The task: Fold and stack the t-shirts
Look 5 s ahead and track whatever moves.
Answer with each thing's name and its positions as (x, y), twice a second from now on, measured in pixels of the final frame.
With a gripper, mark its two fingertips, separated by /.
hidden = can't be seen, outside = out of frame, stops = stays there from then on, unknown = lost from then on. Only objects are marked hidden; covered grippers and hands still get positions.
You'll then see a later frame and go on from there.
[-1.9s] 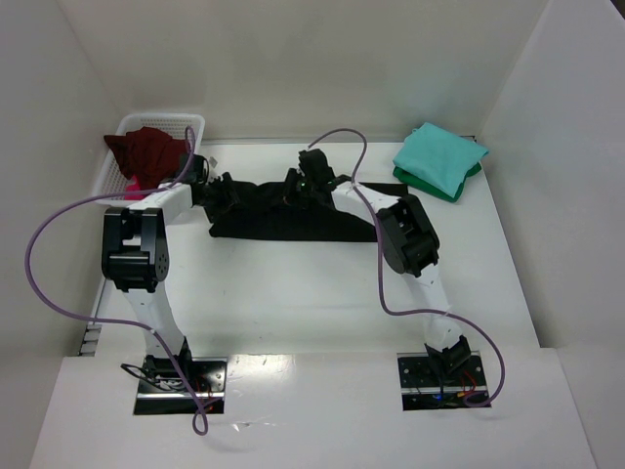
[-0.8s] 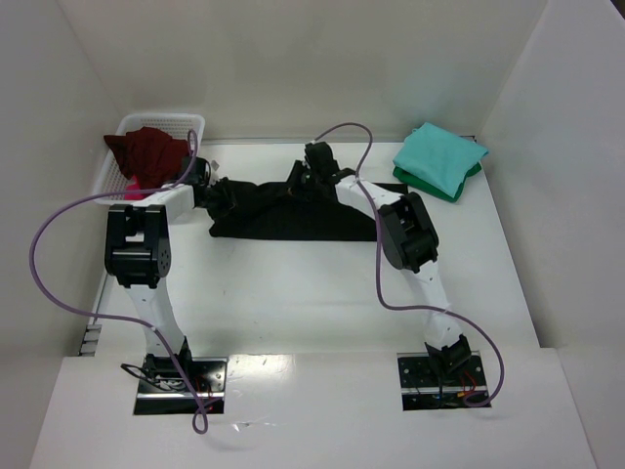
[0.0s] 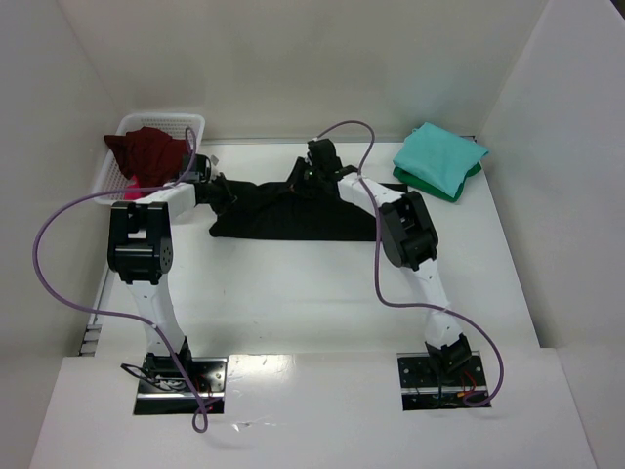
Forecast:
black t-shirt: (309, 212) (309, 210) (309, 210) (309, 210) (309, 210) (309, 210) (298, 213) (285, 237) (278, 263) (280, 271) (288, 269)
robot's left gripper: (246, 207)/(246, 207) (247, 179)/(247, 179) (234, 181)/(252, 166) (220, 162)/(243, 149) (220, 187)/(243, 173) (220, 191)/(244, 178) (220, 193)/(244, 180) (218, 208)/(241, 194) (213, 222)/(237, 208) (215, 231)/(240, 218) (243, 211)/(268, 201)
robot's right gripper: (280, 192)/(282, 193) (286, 186)/(290, 189) (286, 170)/(304, 180) (321, 163)/(347, 151) (352, 216)/(369, 194) (353, 219)/(368, 197) (342, 223)/(356, 200) (310, 260)/(320, 234) (286, 298)/(295, 271) (291, 310)/(301, 285) (290, 308)/(301, 283)

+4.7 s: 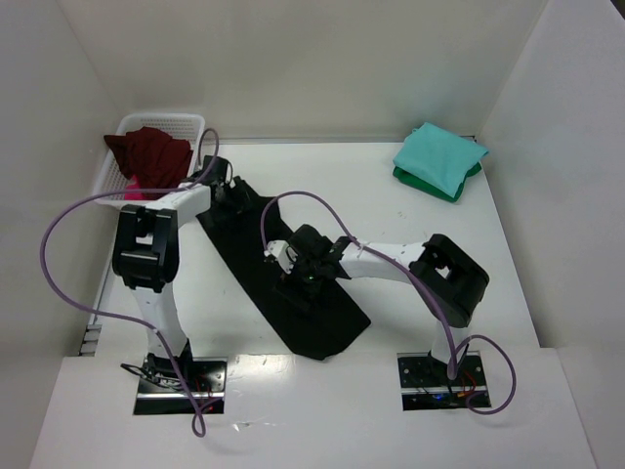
black t-shirt: (282, 271) (294, 267) (305, 264) (311, 262) (311, 262) (311, 259) (313, 248) (314, 240) stops
robot's left gripper: (225, 224)/(251, 212) (262, 200)/(287, 192) (295, 192)/(319, 187) (267, 175)/(293, 168) (245, 174)/(273, 167) (238, 198)/(267, 192) (238, 208)/(267, 201) (241, 214)/(269, 209) (253, 258)/(278, 255) (257, 281)/(283, 276) (258, 307)/(284, 300)
robot's right gripper: (291, 310)/(301, 285) (290, 295)/(303, 271) (288, 268)/(305, 247) (300, 204)/(326, 192) (299, 210)/(324, 202) (294, 193)/(320, 188) (299, 177)/(325, 174) (312, 159)/(339, 157) (343, 169)/(374, 173) (348, 266)/(373, 277) (343, 301)/(366, 312)

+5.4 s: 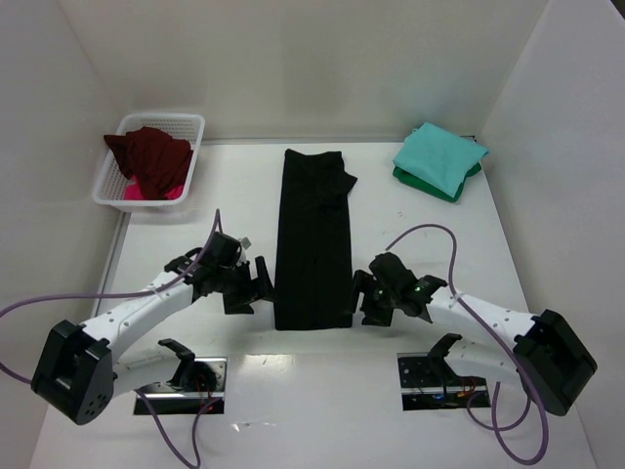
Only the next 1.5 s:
robot's left gripper: (255, 311)/(280, 301) (262, 324)/(287, 318) (266, 325)/(287, 319) (277, 321)/(278, 321)
robot's right gripper: (339, 312)/(361, 321) (332, 315)/(348, 321) stops

